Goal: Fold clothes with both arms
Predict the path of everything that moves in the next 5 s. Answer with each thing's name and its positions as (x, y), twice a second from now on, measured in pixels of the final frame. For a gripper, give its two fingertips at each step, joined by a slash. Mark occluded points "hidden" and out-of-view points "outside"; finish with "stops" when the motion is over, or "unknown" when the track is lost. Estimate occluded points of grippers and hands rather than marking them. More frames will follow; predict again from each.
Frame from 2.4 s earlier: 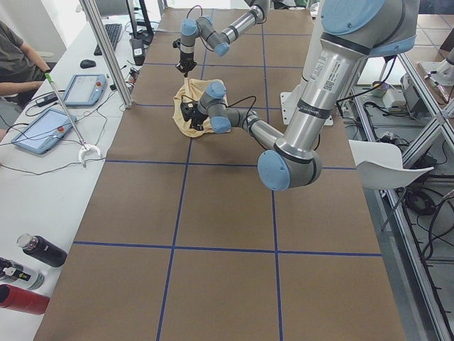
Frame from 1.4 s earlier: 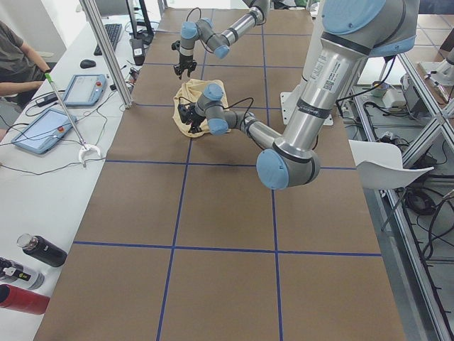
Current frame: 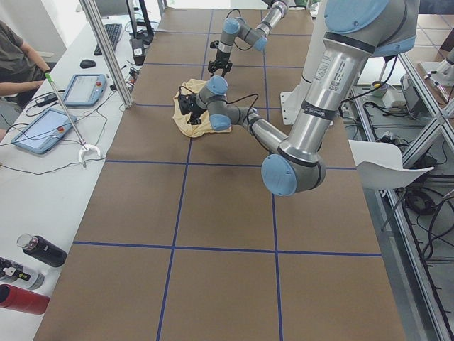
pale yellow shirt: (199, 107) (199, 107) (199, 107) (208, 106) (219, 104) (230, 102) (243, 100) (242, 100) (241, 101) (240, 101) (235, 103)
robot's left gripper: (188, 123)/(186, 114) (188, 123)/(186, 114) (188, 125)/(186, 116) (189, 127)/(186, 118) (190, 123)/(187, 114) (196, 116)/(193, 107) (214, 120)/(212, 111) (230, 126)/(227, 118) (236, 128)/(233, 120) (239, 130)/(236, 124) (235, 126)/(235, 126)
robot's right gripper: (212, 78)/(222, 77) (216, 83)/(226, 82) (217, 84)/(226, 83) (218, 83)/(219, 83) (228, 77)/(228, 77) (262, 79)/(262, 79) (276, 80)/(277, 79) (269, 79)/(279, 74) (259, 75)/(271, 70) stops

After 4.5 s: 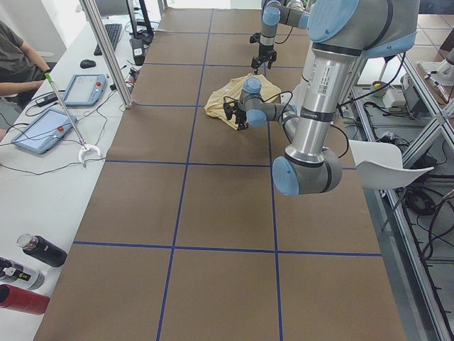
pale yellow shirt: (240, 101) (235, 103) (229, 105) (224, 107) (219, 108) stops
robot's left gripper: (239, 130)/(236, 123) (235, 126)/(235, 126) (207, 118)/(207, 117) (180, 118)/(180, 117) (179, 119)/(178, 110) (190, 119)/(190, 109) (192, 119)/(191, 110) stops
robot's right gripper: (256, 74)/(268, 69) (256, 74)/(268, 69) (256, 74)/(268, 69) (251, 72)/(263, 68) (244, 74)/(256, 70) (244, 85)/(255, 81) (246, 94)/(256, 89) (248, 97)/(254, 94) (252, 94)/(252, 93) (253, 91)/(253, 91) (255, 93)/(257, 92)

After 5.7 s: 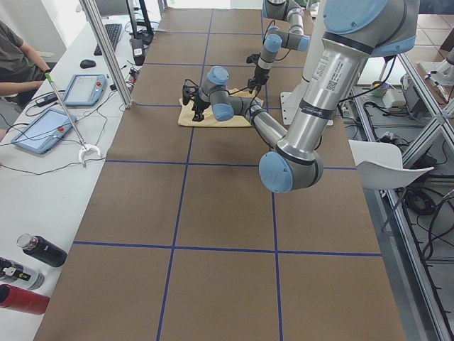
robot's left gripper: (194, 120)/(193, 111) (194, 120)/(193, 111) (194, 120)/(193, 110) (194, 120)/(193, 111) (194, 120)/(193, 110) (194, 119)/(194, 110) (196, 119)/(195, 109) (208, 116)/(206, 106) (235, 118)/(230, 109) (254, 123)/(248, 116) (258, 126)/(252, 118)

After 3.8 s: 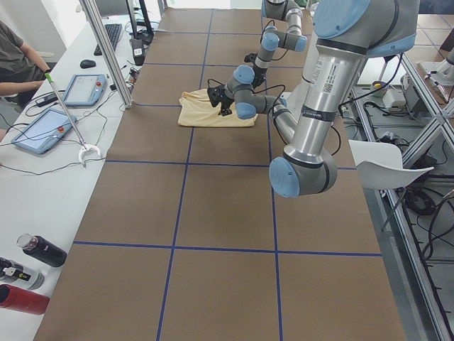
robot's left gripper: (223, 115)/(219, 106) (247, 121)/(241, 113) (258, 125)/(252, 118) (256, 125)/(250, 119) (255, 126)/(250, 120) (253, 121)/(253, 121) (258, 119)/(257, 118) (260, 112)/(260, 111) (254, 101)/(254, 101) (226, 102)/(226, 101) (208, 109)/(208, 108)
robot's right gripper: (251, 92)/(251, 92) (251, 91)/(252, 91) (252, 91)/(252, 91) (252, 91)/(252, 91) (252, 91)/(252, 91) (252, 91)/(252, 91) (256, 88)/(256, 88) (261, 84)/(262, 84) (255, 72)/(256, 72) (233, 73)/(233, 73) (217, 80)/(218, 80)

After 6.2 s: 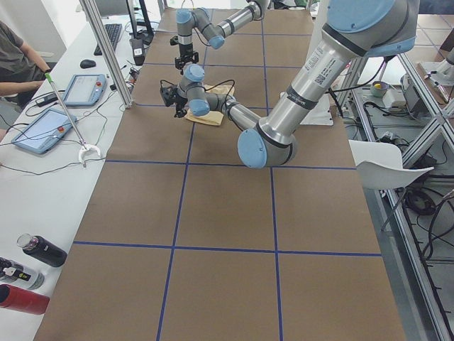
robot's left gripper: (175, 116)/(171, 105) (183, 121)/(182, 108) (182, 148)/(189, 131) (158, 193)/(175, 177) (162, 224)/(182, 207) (171, 233)/(189, 213) (175, 228)/(190, 206) (179, 224)/(192, 201) (184, 229)/(196, 206) (184, 229)/(196, 206) (186, 234)/(198, 210)
robot's right gripper: (183, 74)/(194, 70) (186, 56)/(195, 51) (196, 29)/(199, 22) (206, 11)/(205, 4) (213, 7)/(211, 1) (216, 7)/(214, 1) (214, 9)/(213, 3) (211, 9)/(211, 4) (213, 7)/(214, 2) (219, 7)/(219, 2) (219, 7)/(219, 2)

